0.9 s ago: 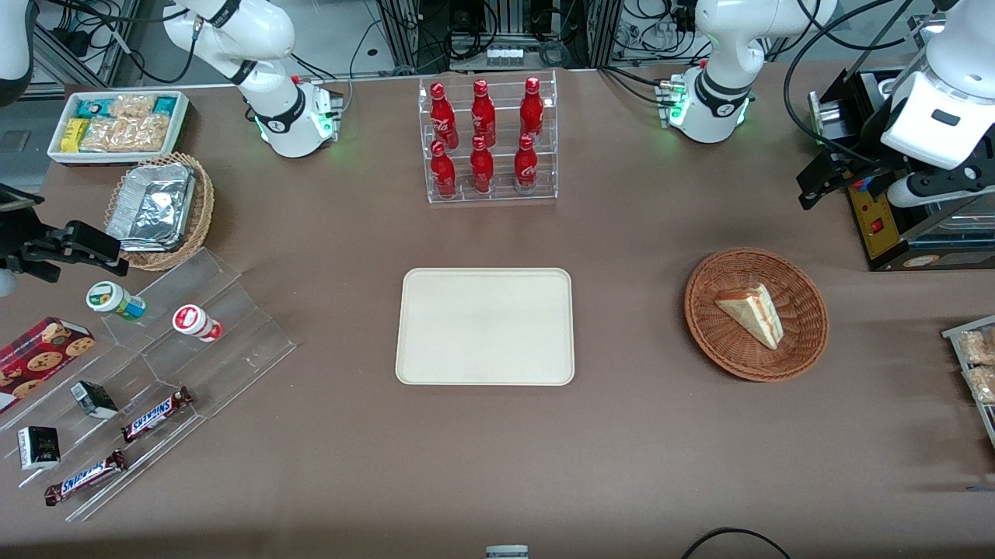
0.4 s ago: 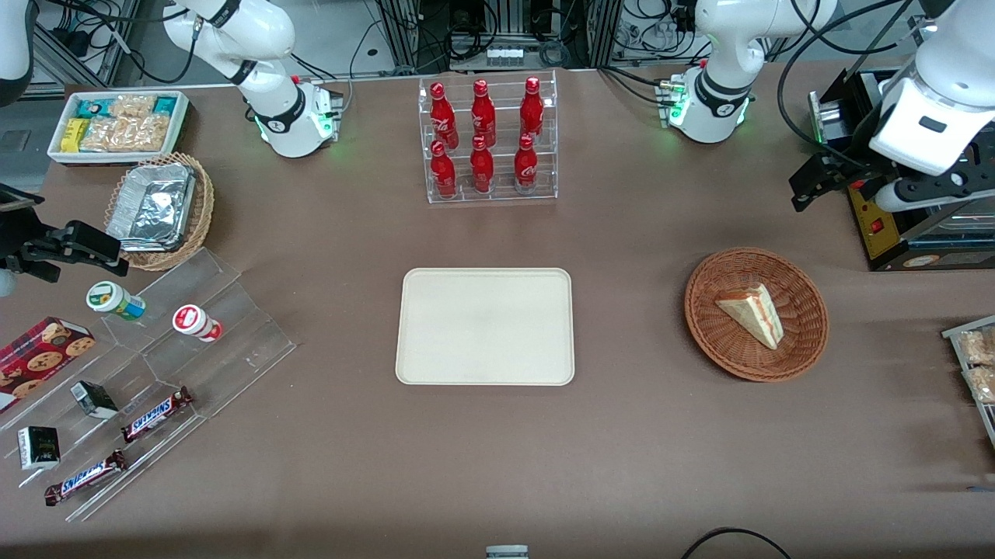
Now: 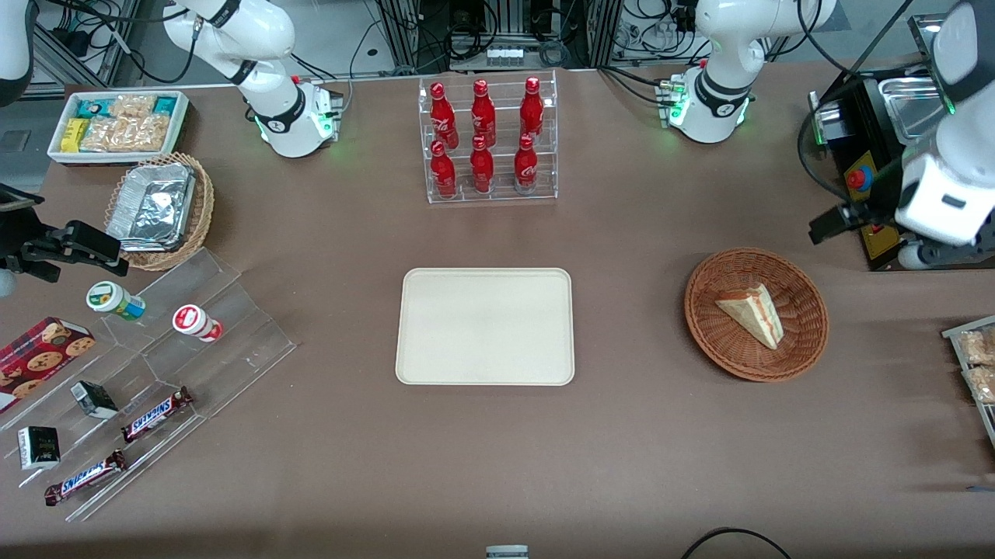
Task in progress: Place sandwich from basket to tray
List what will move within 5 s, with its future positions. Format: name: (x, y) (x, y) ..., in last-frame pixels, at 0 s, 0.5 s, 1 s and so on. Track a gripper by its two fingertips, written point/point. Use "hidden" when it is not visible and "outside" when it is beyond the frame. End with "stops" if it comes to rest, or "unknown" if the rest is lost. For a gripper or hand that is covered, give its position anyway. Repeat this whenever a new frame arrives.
triangular sandwich: (754, 314) (754, 314) (754, 314) (754, 314) (754, 314) (754, 314) (754, 314) (755, 314) (743, 314) (670, 318) (596, 322)
gripper: (815, 237)/(870, 220) (815, 287)/(855, 254) (779, 315)/(805, 281) (764, 314)/(787, 280) (753, 316)/(774, 282) (739, 318)/(759, 285) (743, 317)/(760, 288) (750, 312)/(757, 300) (741, 299)/(747, 292) (641, 266)/(649, 261) (553, 273)/(561, 271)

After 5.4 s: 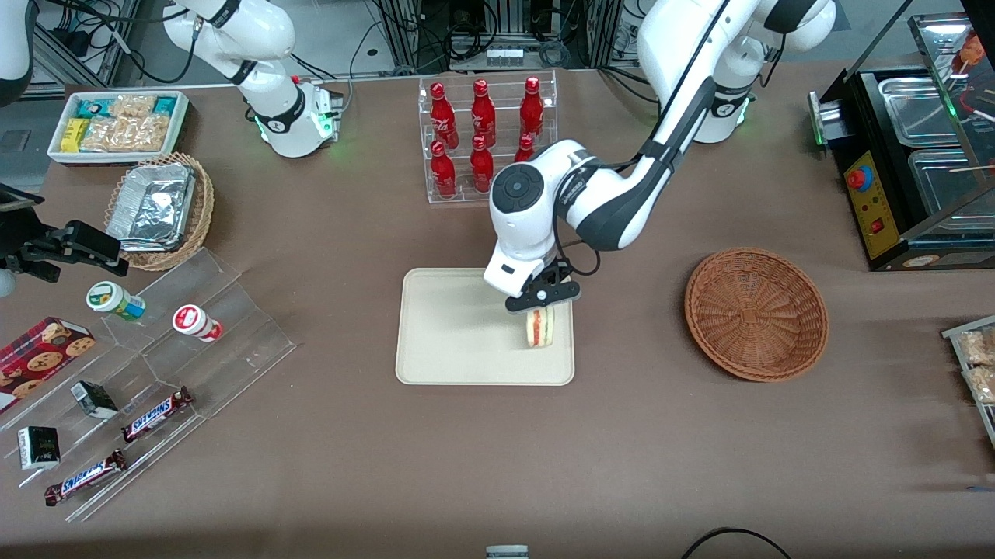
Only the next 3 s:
gripper: (535, 294)/(543, 292) (522, 298)/(529, 297) (530, 305)/(537, 304) (522, 311)/(539, 308) (541, 286)/(589, 269) (675, 219)/(735, 199) (811, 166)/(875, 155)

